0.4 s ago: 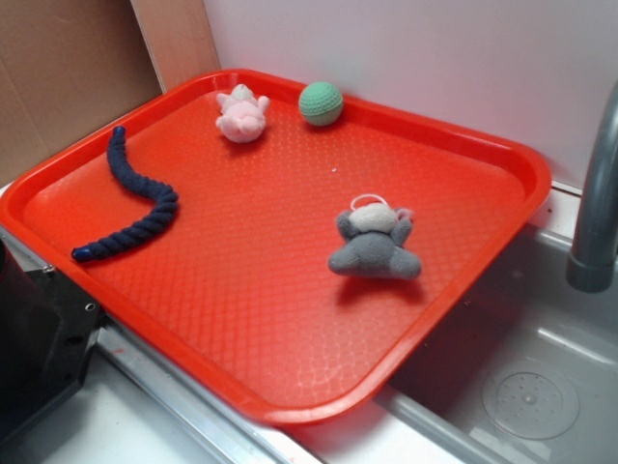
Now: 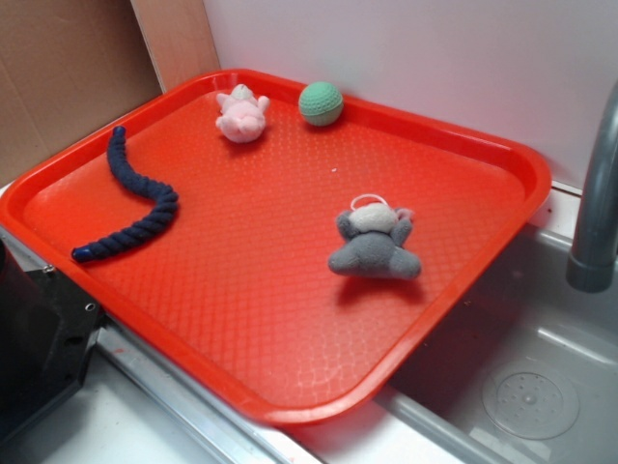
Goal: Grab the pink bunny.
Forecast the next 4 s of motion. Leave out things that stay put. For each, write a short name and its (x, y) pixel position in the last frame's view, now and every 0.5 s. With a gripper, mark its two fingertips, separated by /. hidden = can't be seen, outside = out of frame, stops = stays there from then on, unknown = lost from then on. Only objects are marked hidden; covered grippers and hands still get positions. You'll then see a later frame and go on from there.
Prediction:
pink plush bunny: (241, 115) (241, 115) (241, 115) (241, 115) (242, 114) (246, 112) (235, 103) (207, 54) (183, 35)
green ball: (321, 103) (321, 103) (321, 103) (321, 103) (321, 103) (317, 105) (314, 112) (337, 108) (345, 109)
robot's right gripper: outside (19, 7)/outside (114, 53)/(189, 30) (186, 108)/(254, 92) (217, 128)/(279, 116) (232, 129)/(274, 120) (221, 121)/(264, 120) (193, 73)/(232, 73) (135, 42)/(169, 44)

